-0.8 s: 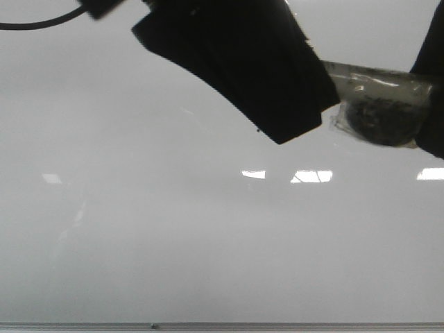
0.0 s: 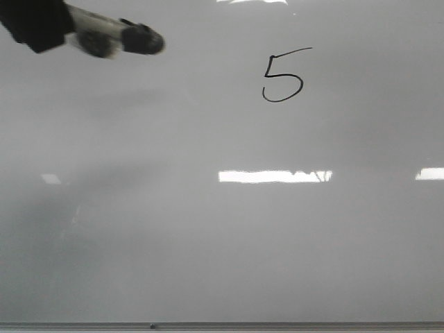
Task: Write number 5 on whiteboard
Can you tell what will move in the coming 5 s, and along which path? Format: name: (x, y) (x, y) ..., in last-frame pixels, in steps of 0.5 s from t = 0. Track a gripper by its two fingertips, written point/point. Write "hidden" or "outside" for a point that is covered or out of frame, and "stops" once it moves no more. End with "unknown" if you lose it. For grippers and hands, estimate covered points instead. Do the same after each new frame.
black whiteboard marker with taped magnet: (94, 26) hidden hidden (1, 22) (7, 57) (9, 83) stops
left gripper: (51, 46)/(68, 29) outside outside outside (14, 87)/(2, 98) (25, 101)/(6, 111) outside outside outside outside outside

